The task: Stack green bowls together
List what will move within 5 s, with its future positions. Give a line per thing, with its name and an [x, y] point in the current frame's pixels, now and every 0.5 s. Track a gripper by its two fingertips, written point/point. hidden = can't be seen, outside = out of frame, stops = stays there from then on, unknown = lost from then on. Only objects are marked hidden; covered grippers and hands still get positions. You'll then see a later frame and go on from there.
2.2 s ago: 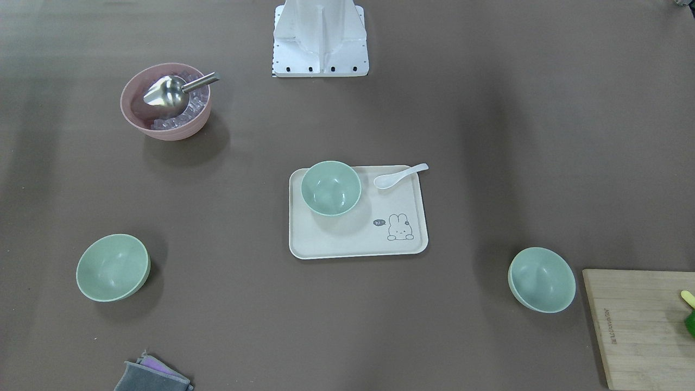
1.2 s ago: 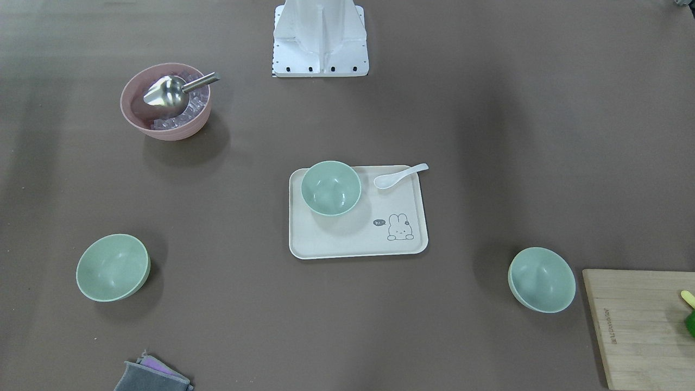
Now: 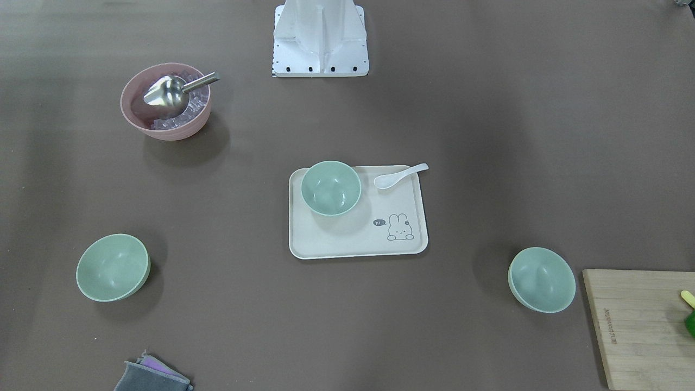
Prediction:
robot's left gripper: outside [686, 209]/[640, 195] [620, 241]/[578, 233] [597, 262]/[557, 257] [587, 272]/[560, 269] [579, 276]/[564, 274] [579, 278]/[567, 277] stops
robot's right gripper: outside outside outside outside [5, 193]/outside [3, 194]/outside stops

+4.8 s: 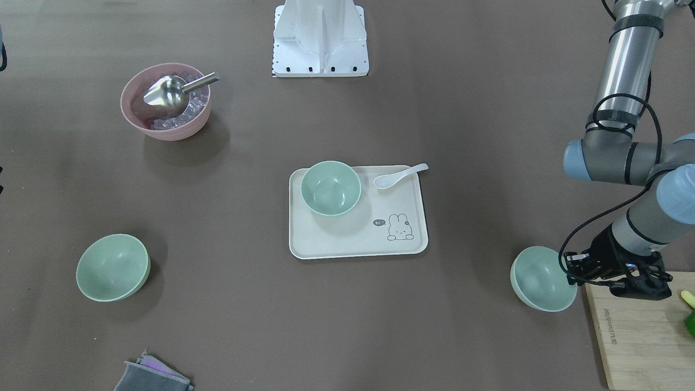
green bowl: [544, 278] [531, 270] [519, 262] [506, 253] [429, 213] [353, 173] [328, 164] [319, 163] [324, 171] [329, 177] [330, 179]
robot's left gripper: [577, 281]/[569, 280] [574, 281]/[570, 281] [567, 280]/[565, 280] [541, 256]/[539, 256] [444, 198]/[442, 198] [384, 170]/[382, 170] [357, 157]/[355, 157] [353, 162]/[351, 162] [359, 169]/[358, 169] [362, 173]/[360, 173] [362, 174]/[360, 174]

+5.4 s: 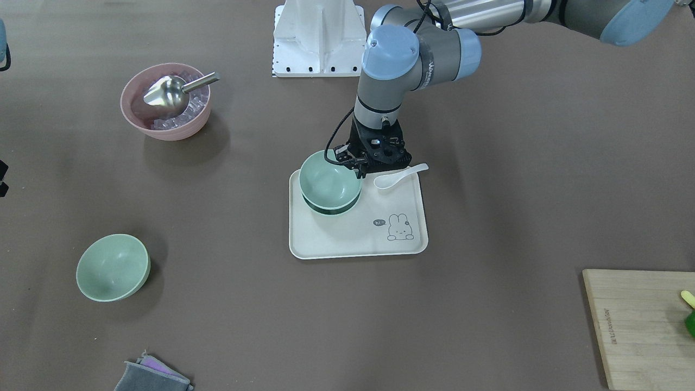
robot's left gripper: [362, 175]/[360, 175] [359, 181]/[357, 181] [359, 182]/[357, 183] [360, 183]/[358, 184] [360, 185]/[357, 185] [369, 183]/[343, 185] [405, 174]/[364, 175] [565, 194]/[516, 185] outside/[652, 174] outside/[666, 166] outside/[665, 165]
robot's right gripper: [4, 193]/outside [5, 194]/outside [5, 194]/outside [5, 194]/outside [5, 194]/outside [5, 194]/outside [17, 194]/outside [52, 196]/outside [77, 219]/[30, 216] [86, 255]/[52, 253] [92, 260]/[68, 258]

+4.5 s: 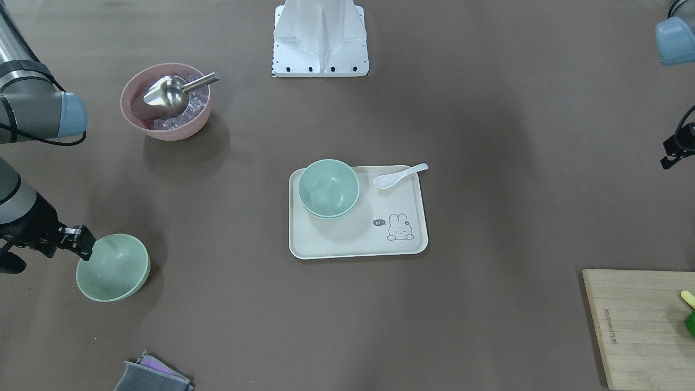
green bowl: [113, 267] [113, 267] [113, 267] [113, 267] [113, 267] [119, 266] [137, 262] [185, 238] [281, 184] [312, 173] [322, 177]
robot's right gripper: [88, 256]/[53, 254] [91, 260]/[69, 258] [95, 259]/[73, 257] [95, 258]/[75, 256] [93, 258]/[78, 256] [93, 258]/[81, 256] [93, 257]/[91, 257] [153, 244]/[151, 244] [257, 184]/[255, 185] [294, 166]/[292, 166] [301, 177]/[299, 176]

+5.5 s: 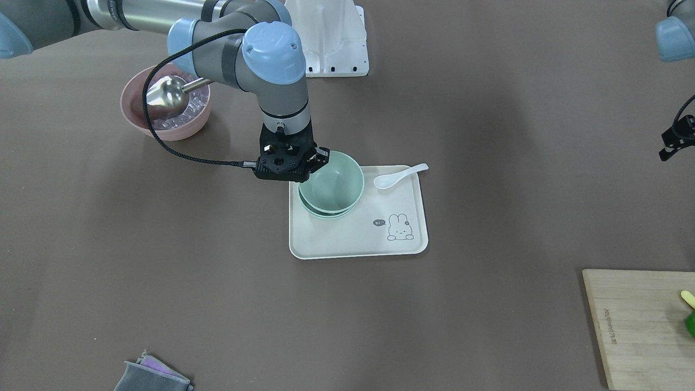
robot's left gripper: outside/[664, 157] outside/[664, 157] outside/[664, 157] outside/[664, 157] outside/[664, 157] outside/[663, 157] outside/[663, 157] outside/[664, 157] outside/[664, 157] outside/[658, 152] outside/[666, 138]
robot's right gripper: [301, 182]/[299, 182] [299, 182]/[297, 182] [297, 182]/[296, 182] [299, 180]/[297, 179] [302, 182]/[300, 182] [300, 184]/[298, 184] [311, 181]/[292, 181] [308, 185]/[267, 183] [228, 218]/[184, 215] [60, 236]/[7, 238] outside

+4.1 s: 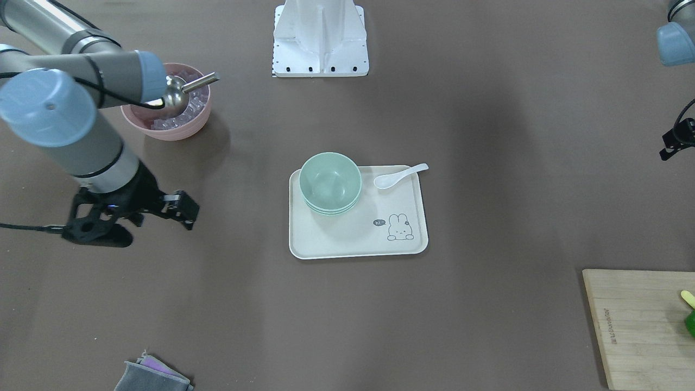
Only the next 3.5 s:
robot's left gripper: outside/[664, 157] outside/[657, 149] outside/[679, 131] outside stops
robot's right gripper: [191, 227]/[145, 224] [18, 231]/outside outside outside outside stops

